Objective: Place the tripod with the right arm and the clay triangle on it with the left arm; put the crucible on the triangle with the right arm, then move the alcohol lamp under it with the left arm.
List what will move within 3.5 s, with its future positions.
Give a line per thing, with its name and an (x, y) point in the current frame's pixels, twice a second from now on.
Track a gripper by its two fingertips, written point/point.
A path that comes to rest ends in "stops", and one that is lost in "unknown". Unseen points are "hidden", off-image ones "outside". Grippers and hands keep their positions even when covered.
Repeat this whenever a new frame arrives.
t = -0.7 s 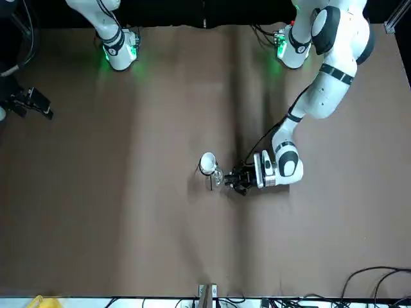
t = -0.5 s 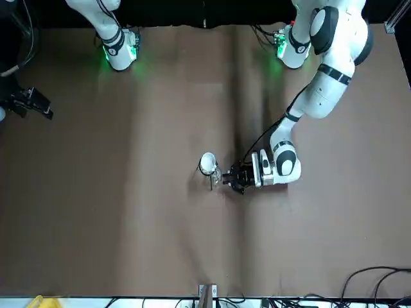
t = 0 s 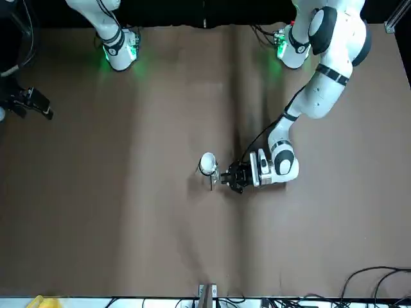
right gripper: (220, 175)/(220, 182) (217, 173)/(218, 180) (219, 173)/(221, 185) (235, 177)/(238, 199) (257, 181)/(262, 208) (279, 181)/(285, 211) (299, 179)/(313, 206) (318, 158)/(334, 174)

